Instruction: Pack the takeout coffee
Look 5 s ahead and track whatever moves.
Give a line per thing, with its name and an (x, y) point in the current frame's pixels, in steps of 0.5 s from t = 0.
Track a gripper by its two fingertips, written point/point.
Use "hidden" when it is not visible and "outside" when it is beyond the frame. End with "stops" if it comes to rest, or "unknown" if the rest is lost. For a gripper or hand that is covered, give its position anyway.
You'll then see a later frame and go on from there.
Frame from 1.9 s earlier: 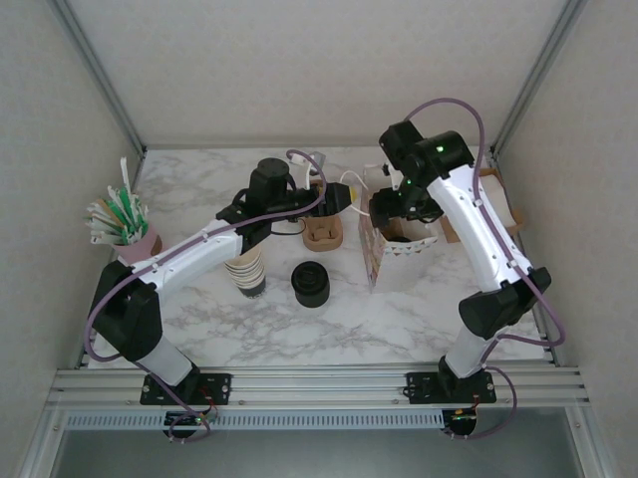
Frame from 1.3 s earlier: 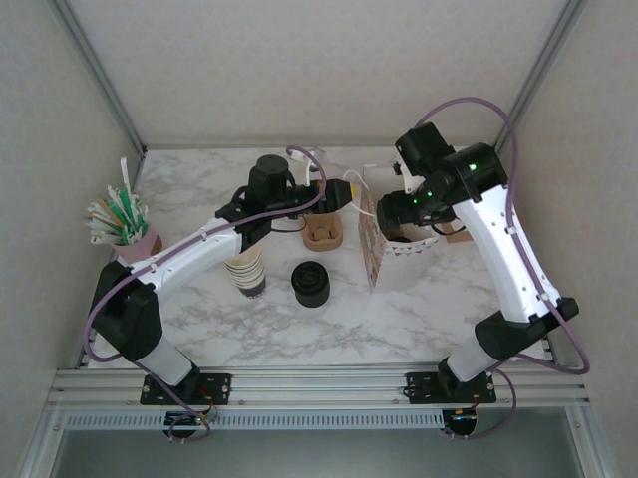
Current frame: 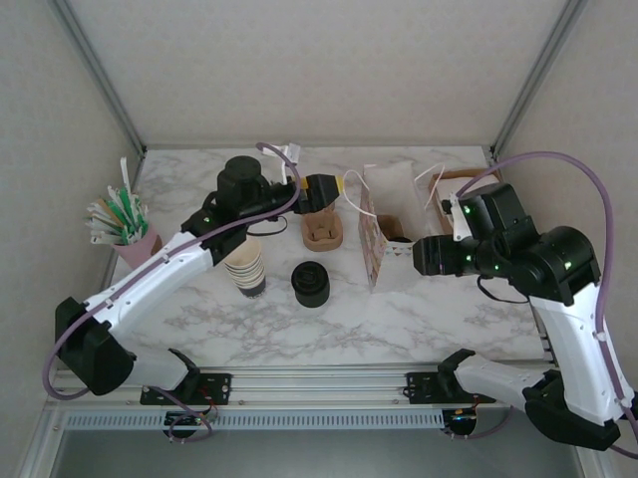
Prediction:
robot's left gripper: (317, 182)/(340, 182) (300, 186)/(325, 186) (286, 193)/(312, 193) (280, 200)/(307, 199) (263, 199)/(291, 194) (253, 197)/(281, 189) (251, 197)/(279, 188) (244, 194)/(271, 185) (232, 192)/(257, 181) (195, 192)/(221, 175) (148, 202)/(173, 180)
robot's right gripper: (420, 253)/(453, 250) (424, 261)/(456, 258) (424, 265)/(458, 262) (422, 264)/(458, 262) (421, 261)/(459, 259) (413, 257)/(451, 254) (412, 256)/(450, 253) (409, 255)/(446, 251) (406, 254)/(443, 250) (403, 254)/(440, 250) (400, 253)/(437, 248)

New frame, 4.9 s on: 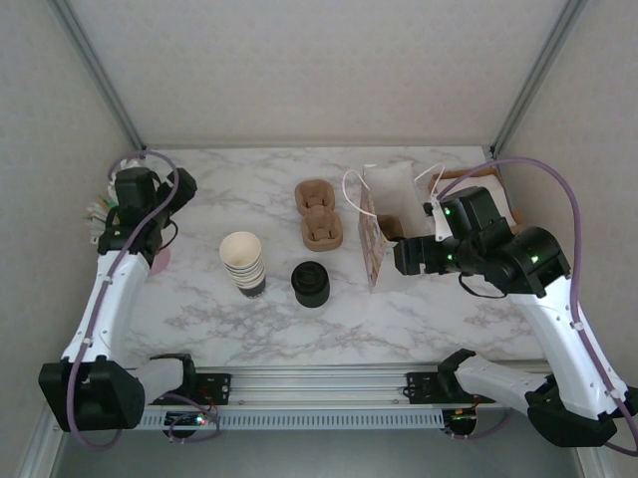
robot's left gripper: (156, 200)/(182, 178) (126, 207)/(147, 188) (103, 202)/(126, 182) (83, 213)/(97, 198) (97, 197)/(105, 189) (97, 199)/(106, 190) (100, 198)/(105, 194) (105, 195)/(105, 195) (104, 195)/(114, 187) (115, 194)/(120, 191) (117, 189)/(117, 189)
robot's right gripper: (402, 254)/(439, 249) (397, 251)/(434, 246) (369, 228)/(400, 217) (294, 218)/(317, 206) (282, 221)/(303, 209) (280, 223)/(301, 212) (278, 226)/(299, 215) stops

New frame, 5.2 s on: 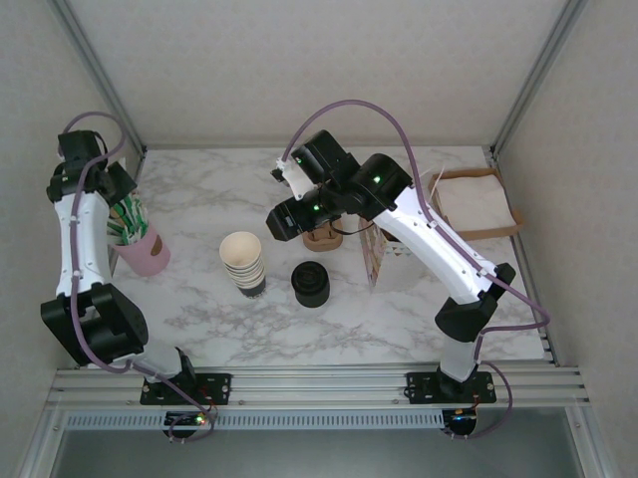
white wrapped straw: (127, 213) (124, 204) (129, 178) (181, 139) (258, 155) (334, 170) (395, 187) (390, 204) (385, 222) stops
robot's left gripper: (116, 189)/(116, 189) (104, 176)/(104, 176) (99, 137)/(99, 137) (156, 95)/(156, 95) (296, 77)/(296, 77) (365, 101)/(365, 101) (400, 153)/(400, 153) (397, 157)/(411, 156) (353, 110)/(383, 108) (316, 153)/(341, 145) (318, 164)/(341, 154)
robot's right gripper: (275, 228)/(295, 217) (275, 228)/(296, 217) (281, 221)/(313, 204) (336, 202)/(380, 187) (444, 203)/(496, 207) (461, 217)/(512, 226) (444, 215)/(495, 222) (440, 209)/(486, 220) (478, 187)/(508, 208) (461, 193)/(483, 208) (459, 191)/(479, 203)

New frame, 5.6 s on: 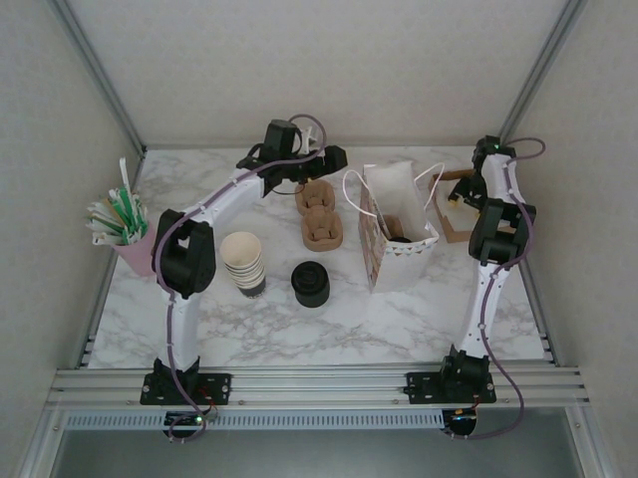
white paper napkin: (474, 202) (474, 202) (473, 202) (474, 201) (481, 187) (493, 148) (461, 129) (400, 145) (391, 171) (399, 185) (410, 188)
robot's left gripper: (324, 171)/(347, 162) (329, 169)/(351, 160) (330, 170)/(352, 161) (330, 170)/(353, 161) (328, 167)/(352, 159) (310, 152)/(335, 145) (298, 158)/(322, 154) (327, 177)/(340, 175) (341, 184)/(342, 184) stops
robot's right gripper: (457, 205)/(477, 215) (462, 204)/(475, 211) (465, 203)/(474, 207) (470, 199)/(476, 201) (482, 187)/(482, 187) (497, 150)/(497, 150) (479, 130)/(479, 130) (399, 156)/(399, 156) (403, 176)/(403, 176) (406, 190)/(406, 190) (420, 191)/(420, 191)

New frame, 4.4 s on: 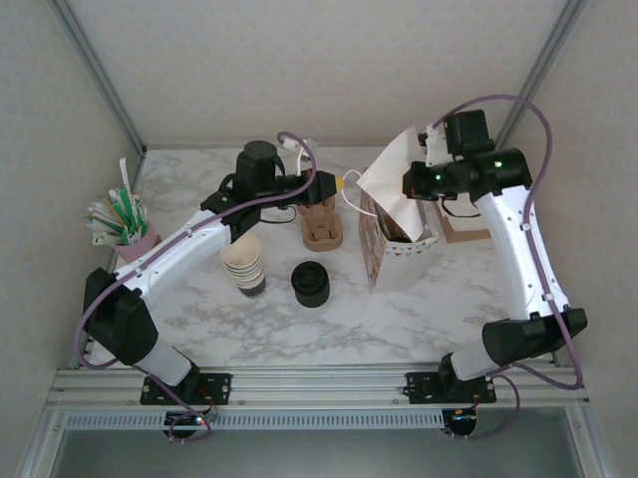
white paper napkin: (397, 184) (408, 186) (404, 195) (397, 198) (394, 199) (396, 207) stops
robot's right gripper: (406, 188)/(406, 188) (419, 190)/(419, 190) (407, 200)/(407, 200) (394, 195)/(394, 195) (389, 208)/(389, 208) (388, 213)/(388, 213) (382, 208)/(392, 208) (390, 194)/(393, 194) (388, 203)/(390, 203) (394, 182)/(406, 182) (390, 179)/(404, 180)

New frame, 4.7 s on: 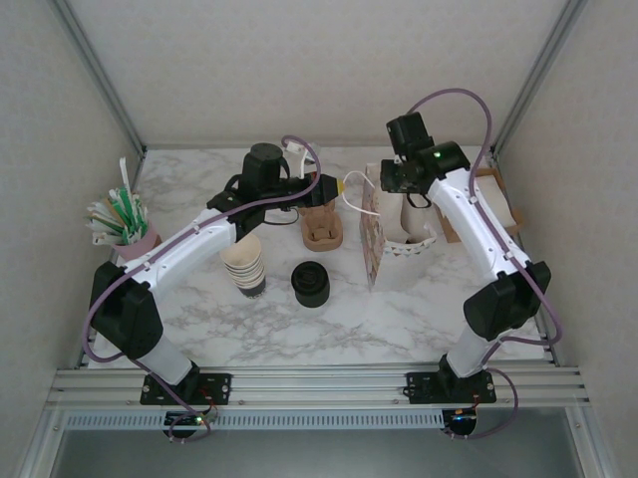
white paper napkin: (394, 209) (393, 209) (392, 209) (392, 209) (392, 209) (392, 209) (392, 209) (392, 209) (377, 209) (375, 212) (374, 215)
paper bag with handles: (397, 227) (397, 227) (397, 227) (397, 227) (397, 227) (397, 227) (397, 227) (397, 227) (387, 226) (384, 230) (382, 233)
robot's left gripper: (342, 187)/(342, 187) (332, 182)/(347, 181) (311, 176)/(332, 177) (284, 175)/(309, 177) (285, 183)/(311, 179) (282, 185)/(307, 177) (292, 193)/(314, 185) (298, 195)/(319, 187) stops
robot's right gripper: (391, 180)/(404, 181) (395, 172)/(413, 173) (406, 181)/(438, 184) (443, 198)/(486, 206) (473, 212)/(508, 232) (466, 228)/(482, 244) (443, 228)/(456, 241) (416, 234)/(429, 245) (399, 232)/(412, 242) (399, 237)/(412, 247) (401, 243)/(414, 253)

